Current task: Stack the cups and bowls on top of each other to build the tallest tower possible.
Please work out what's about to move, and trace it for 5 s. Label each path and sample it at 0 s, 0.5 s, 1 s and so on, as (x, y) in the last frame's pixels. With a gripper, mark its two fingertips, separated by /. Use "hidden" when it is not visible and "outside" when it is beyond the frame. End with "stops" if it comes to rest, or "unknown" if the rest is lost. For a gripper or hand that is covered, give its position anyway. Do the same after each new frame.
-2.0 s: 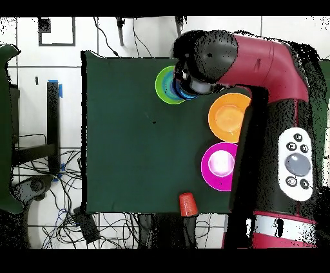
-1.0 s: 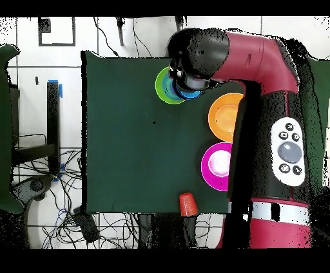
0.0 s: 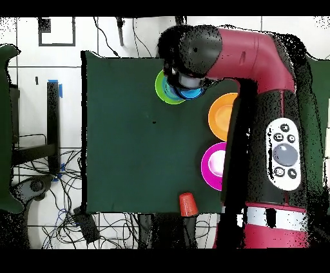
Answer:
yellow cup: hidden (193, 75) (193, 75) (193, 75) (195, 74) (196, 70) (197, 66) (198, 66) (200, 67) stops
gripper: (188, 72)/(188, 72) (178, 72)/(178, 72) (178, 72)/(178, 72) (179, 73)/(179, 73) (180, 73)/(180, 73) (182, 66)/(182, 66) (181, 62)/(181, 62) (180, 65)/(180, 65) (183, 67)/(183, 67) stops

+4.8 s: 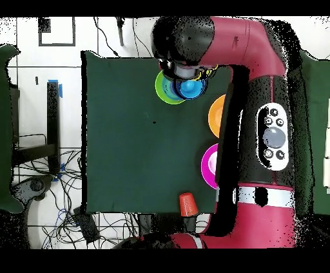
yellow cup: (202, 68) (202, 69) (201, 70) (200, 74) (202, 75) (205, 76) (203, 75) (201, 74) (201, 72) (199, 69) (203, 68)
gripper: (185, 67)/(185, 67) (184, 68)/(184, 68) (183, 71)/(183, 71) (183, 76)/(183, 76) (186, 76)/(186, 76) (187, 75)/(187, 75) (185, 75)/(185, 75) (184, 73)/(184, 73) (182, 71)/(182, 71) (181, 67)/(181, 67) (186, 67)/(186, 67)

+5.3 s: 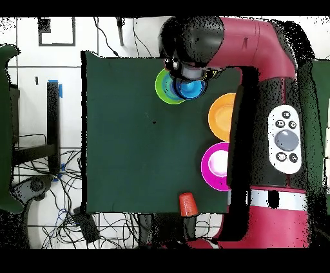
yellow cup: (207, 68) (208, 68) (207, 66) (206, 67) (205, 67) (204, 67) (204, 67) (203, 70) (201, 72) (200, 75) (200, 76)
gripper: (189, 67)/(189, 67) (190, 67)/(190, 67) (190, 64)/(190, 64) (189, 67)/(189, 67) (187, 68)/(187, 68) (188, 65)/(188, 65) (187, 67)/(187, 67) (185, 70)/(185, 70) (184, 73)/(184, 73) (182, 76)/(182, 76) (183, 76)/(183, 76)

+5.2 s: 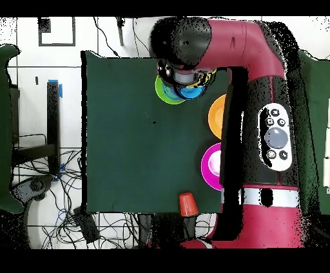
yellow cup: (200, 76) (201, 76) (201, 76) (200, 77) (199, 79) (199, 79) (200, 78) (198, 79) (194, 87) (203, 89) (212, 83)
light blue cup: (190, 87) (190, 87) (190, 87) (190, 87) (190, 87) (190, 87) (190, 87) (191, 87) (195, 90) (205, 101) (205, 101)
dark blue bowl: (189, 86) (189, 86) (189, 86) (189, 86) (189, 86) (189, 86) (189, 86) (189, 85) (192, 87) (201, 96) (203, 94)
translucent blue bowl: (177, 85) (177, 85) (177, 85) (177, 85) (177, 85) (177, 85) (177, 85) (177, 85) (176, 85) (171, 83) (163, 78)
orange bowl: (233, 118) (233, 118) (233, 118) (233, 118) (233, 118) (233, 118) (233, 118) (233, 118) (234, 118) (240, 119) (241, 119)
gripper: (183, 76)/(183, 76) (184, 76)/(184, 76) (184, 77)/(184, 77) (184, 78)/(184, 78) (183, 79)/(183, 79) (184, 77)/(184, 77) (184, 77)/(184, 77) (184, 77)/(184, 77) (178, 76)/(190, 78) stops

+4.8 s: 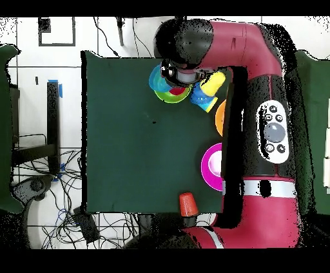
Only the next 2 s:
gripper: (178, 76)/(191, 77) (178, 76)/(190, 77) (175, 71)/(187, 72) (164, 68)/(175, 68) (159, 80)/(170, 81)

